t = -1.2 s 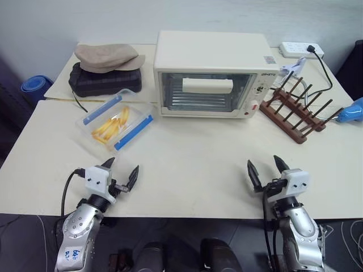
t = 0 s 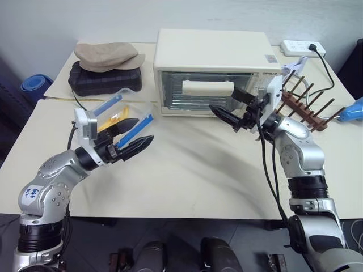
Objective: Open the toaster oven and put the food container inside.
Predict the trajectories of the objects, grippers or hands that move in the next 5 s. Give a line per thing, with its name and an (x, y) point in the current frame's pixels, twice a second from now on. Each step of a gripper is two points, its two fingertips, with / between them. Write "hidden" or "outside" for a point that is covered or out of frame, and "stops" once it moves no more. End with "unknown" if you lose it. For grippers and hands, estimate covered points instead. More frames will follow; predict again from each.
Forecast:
glass toaster oven door with white handle: (205, 93) (205, 111) (203, 127) (204, 136) (204, 136) (202, 136) (202, 136) (204, 136) (207, 136) (209, 137) (211, 137)
clear food container with blue clips and fries: (115, 123) (115, 123) (115, 123) (115, 121) (113, 119) (111, 119) (103, 119) (137, 121) (182, 122) (210, 124) (211, 124)
left gripper: (139, 120)/(154, 136) (161, 112)/(168, 120) (178, 120)/(179, 121) (127, 148)/(137, 148) (70, 149)/(84, 149) (97, 126)/(98, 130) (81, 125)/(83, 128) (112, 116)/(114, 120) (157, 106)/(158, 109) (178, 114)/(178, 116) (162, 150)/(163, 151)
right gripper: (209, 105)/(225, 88) (213, 137)/(228, 117) (229, 161)/(245, 140) (235, 161)/(252, 137) (215, 148)/(231, 120) (219, 148)/(236, 122) (222, 147)/(240, 122) (230, 151)/(250, 127) (240, 156)/(262, 135) (241, 164)/(258, 149) (228, 177)/(229, 176)

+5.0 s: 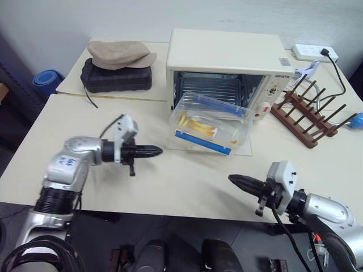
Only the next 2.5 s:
glass toaster oven door with white handle: (211, 137) (208, 137) (205, 136) (201, 135) (203, 117) (205, 92)
clear food container with blue clips and fries: (211, 124) (208, 111) (206, 92) (201, 91) stops
left gripper: (162, 150)/(163, 151) (189, 129)/(190, 131) (180, 112)/(183, 115) (155, 128)/(161, 140) (136, 133)/(145, 156) (126, 130)/(138, 151)
right gripper: (228, 177)/(229, 176) (226, 135)/(227, 133) (234, 116)/(235, 114) (242, 131)/(243, 129) (237, 123)/(238, 121) (242, 90)/(244, 87)

